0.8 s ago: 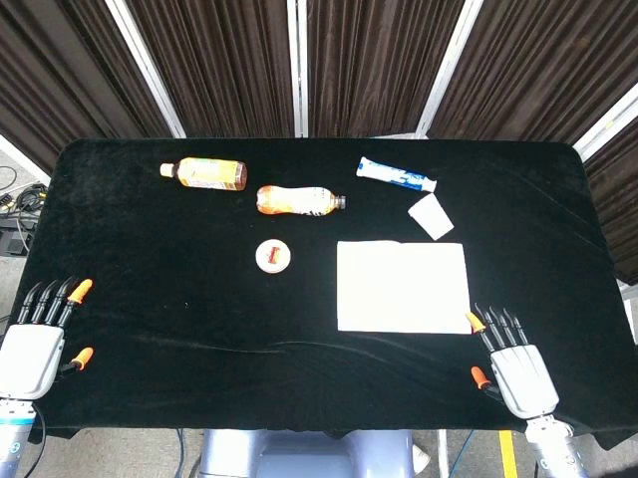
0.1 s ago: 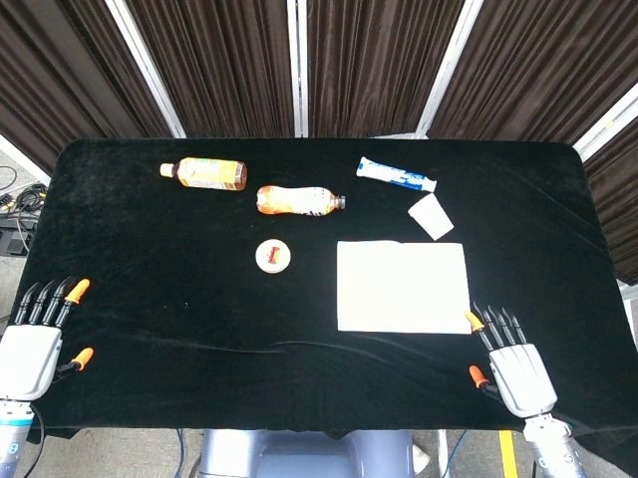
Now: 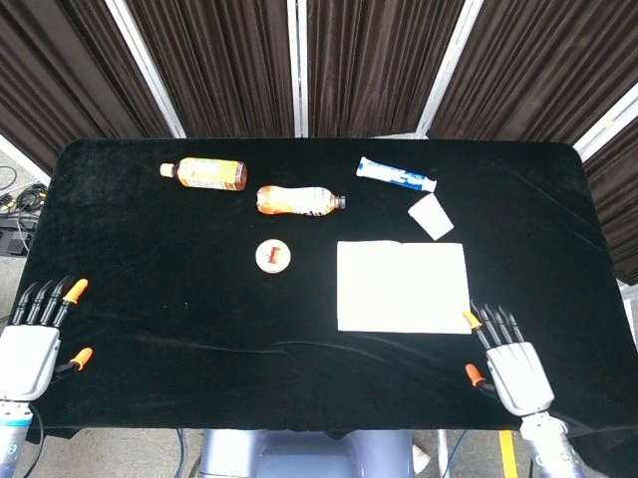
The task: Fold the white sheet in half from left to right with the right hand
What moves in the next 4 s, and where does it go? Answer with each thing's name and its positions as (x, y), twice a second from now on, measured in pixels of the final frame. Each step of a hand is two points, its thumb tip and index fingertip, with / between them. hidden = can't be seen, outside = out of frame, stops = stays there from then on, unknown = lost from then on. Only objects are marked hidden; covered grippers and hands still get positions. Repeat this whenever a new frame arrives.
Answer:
white sheet: (403, 287) (403, 287) (403, 287) (403, 287) (404, 286) (405, 283) (413, 275) (435, 279) (441, 285)
left robot hand: (90, 350)/(86, 280) (84, 346)/(78, 277) (79, 343)/(70, 273) (78, 341)/(67, 271) (81, 343)/(72, 272) (84, 344)/(75, 273) (85, 344)/(77, 275) (91, 348)/(84, 278) (92, 349)/(85, 279)
right robot hand: (468, 365)/(464, 312) (395, 358)/(389, 304) (349, 345)/(342, 292) (348, 333)/(343, 281) (357, 329)/(353, 281) (361, 319)/(358, 274) (374, 305)/(376, 261) (426, 303)/(434, 259) (461, 320)/(470, 268)

